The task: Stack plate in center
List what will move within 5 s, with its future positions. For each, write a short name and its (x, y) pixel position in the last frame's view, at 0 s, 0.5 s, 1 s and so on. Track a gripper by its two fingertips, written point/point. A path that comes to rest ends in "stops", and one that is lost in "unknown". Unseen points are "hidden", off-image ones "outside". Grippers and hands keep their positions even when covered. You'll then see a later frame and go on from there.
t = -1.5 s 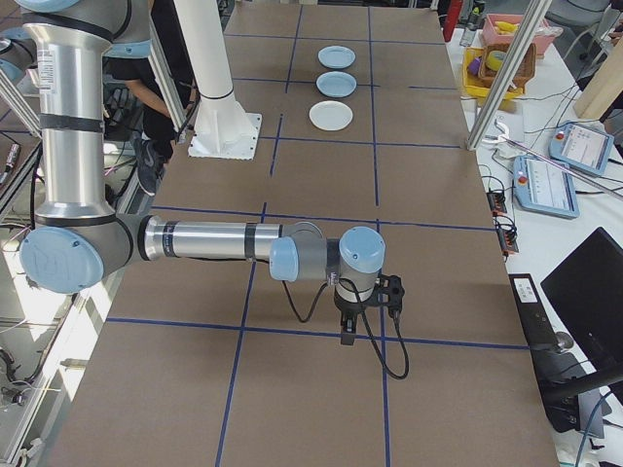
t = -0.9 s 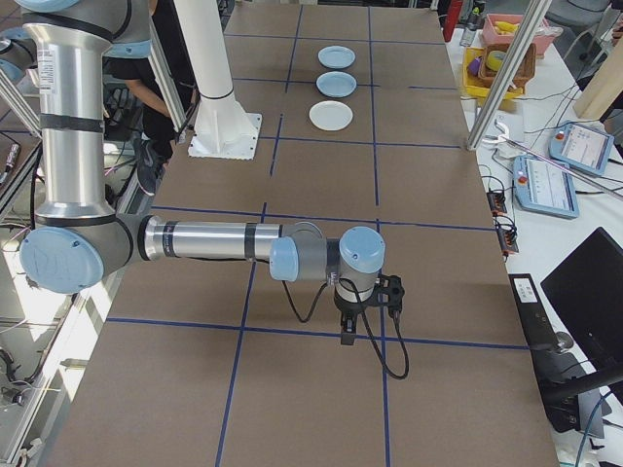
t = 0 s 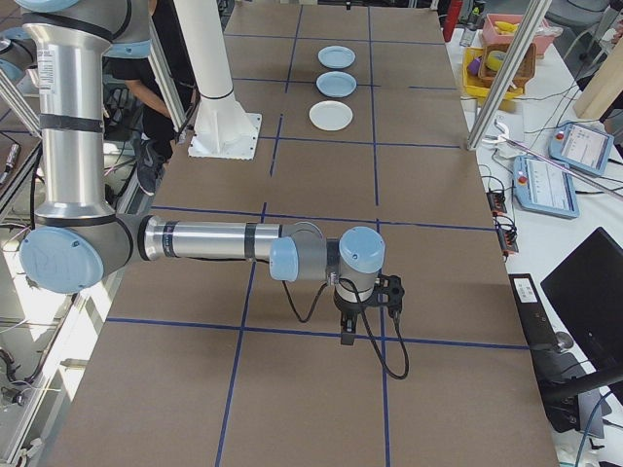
left gripper: (349, 10)/(349, 7) (345, 25)/(345, 22) (341, 39)/(341, 37) (338, 48)/(338, 45) (337, 51)/(337, 48) (337, 51)/(337, 48) (337, 51)/(337, 48) (337, 49)/(337, 48) (337, 48)/(337, 47) (338, 42)/(338, 41) (339, 37)/(339, 36)

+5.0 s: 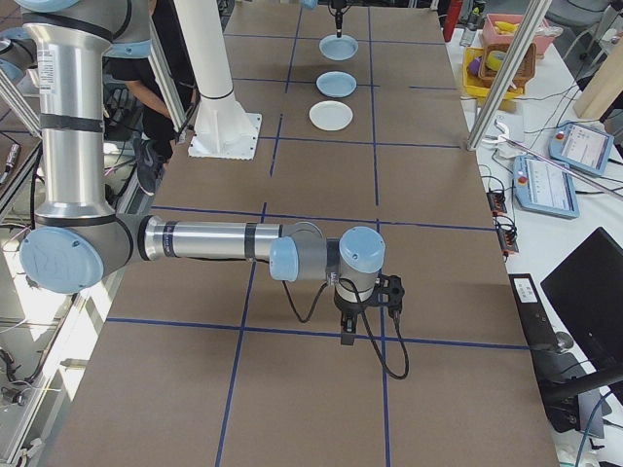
light blue plate: (339, 47) (338, 60) (337, 73) (336, 83) stops
left gripper: (339, 37)/(339, 36) (337, 49)/(337, 48) (335, 62)/(335, 59) (334, 68)/(334, 65) (334, 67)/(334, 64) (333, 81)/(333, 77) (333, 94)/(333, 90) (330, 98)/(330, 94) (326, 106)/(326, 102) (327, 104)/(327, 101) (328, 101)/(328, 98)

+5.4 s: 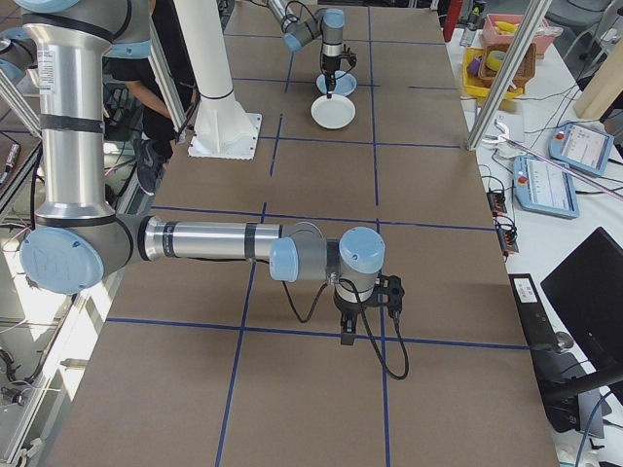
white plate: (333, 112) (334, 97) (334, 83) (336, 73) (338, 73) (337, 78) stops
left gripper: (329, 98)/(329, 96) (331, 85)/(331, 83) (333, 71)/(333, 69) (336, 61)/(336, 59) (338, 60)/(338, 58) (339, 60)/(339, 57) (340, 58)/(340, 55) (347, 40)/(347, 37) (354, 21)/(354, 18) (358, 10)/(358, 7) outside

